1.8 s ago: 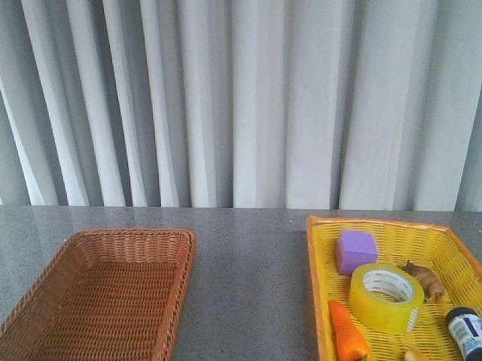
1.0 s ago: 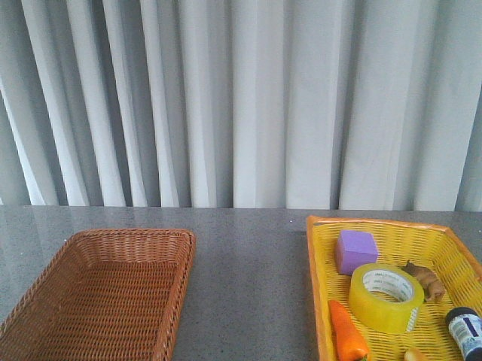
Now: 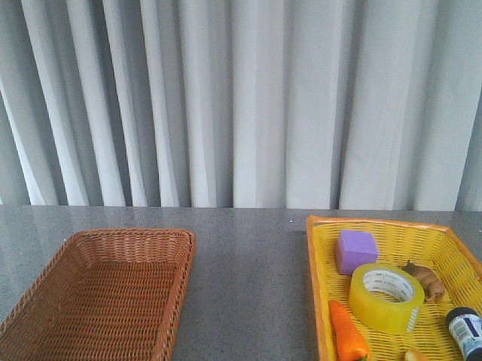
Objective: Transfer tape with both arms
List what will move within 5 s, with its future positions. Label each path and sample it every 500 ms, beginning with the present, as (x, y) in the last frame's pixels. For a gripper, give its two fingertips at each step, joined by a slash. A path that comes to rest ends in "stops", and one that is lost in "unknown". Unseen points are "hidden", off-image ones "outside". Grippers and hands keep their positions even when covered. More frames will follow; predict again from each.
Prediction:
yellow tape roll: (386, 298) (386, 298) (386, 298) (386, 298) (386, 298) (386, 298) (386, 298) (386, 298) (386, 297) (386, 279) (319, 238)
robot's left gripper: outside outside outside outside outside/(40, 222) outside/(39, 233) stops
robot's right gripper: outside outside outside (454, 254)/outside (438, 242)/outside (409, 252)/(450, 258) (410, 282)/(444, 286) (395, 277)/(428, 278) (402, 294)/(416, 294) (405, 285)/(417, 284) (352, 213)/(363, 212)

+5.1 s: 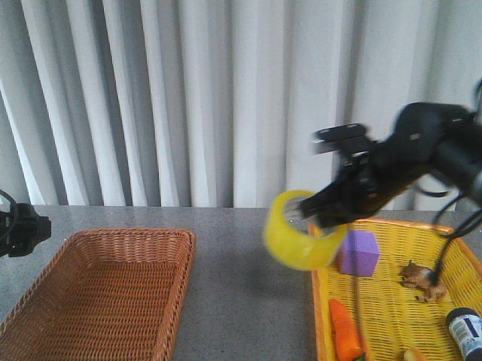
yellow tape roll: (305, 230) (240, 295) (243, 315) (244, 323) stops
robot's left gripper: outside/(39, 232) outside/(39, 232) outside/(39, 232) outside/(39, 232) outside/(39, 232) outside/(39, 232) (0, 218)/(43, 211) (102, 146)/(140, 152) (198, 201)/(227, 212) (223, 258)/(250, 273) (215, 275)/(241, 293)
robot's right gripper: (322, 221)/(332, 218) (256, 280)/(266, 275) (257, 308)/(266, 303) (258, 308)/(268, 302) (249, 264)/(273, 253) (329, 126)/(358, 116) (435, 98)/(436, 98) outside outside stops

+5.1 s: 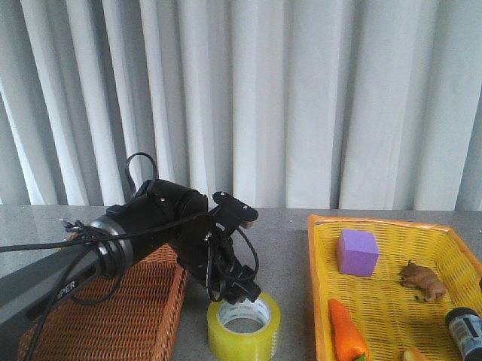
yellow tape roll: (244, 325) (244, 325) (245, 325) (245, 323) (225, 283) (154, 222) (91, 233) (96, 285) (99, 305) stops
robot's left gripper: (215, 276)/(241, 294) (215, 293)/(240, 312) (219, 300)/(235, 313) (223, 305)/(232, 311) (217, 257)/(226, 263) (127, 182)/(139, 187) (57, 236)/(69, 239) (71, 278)/(84, 282) (65, 270)/(97, 280) (61, 210)/(86, 215) (56, 138)/(56, 138)

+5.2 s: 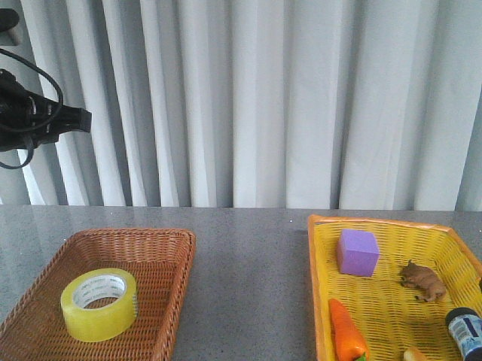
robot's left gripper: (52, 135)/(52, 135) (51, 135)/(51, 135) (21, 123)/(21, 123) outside outside outside outside outside stops

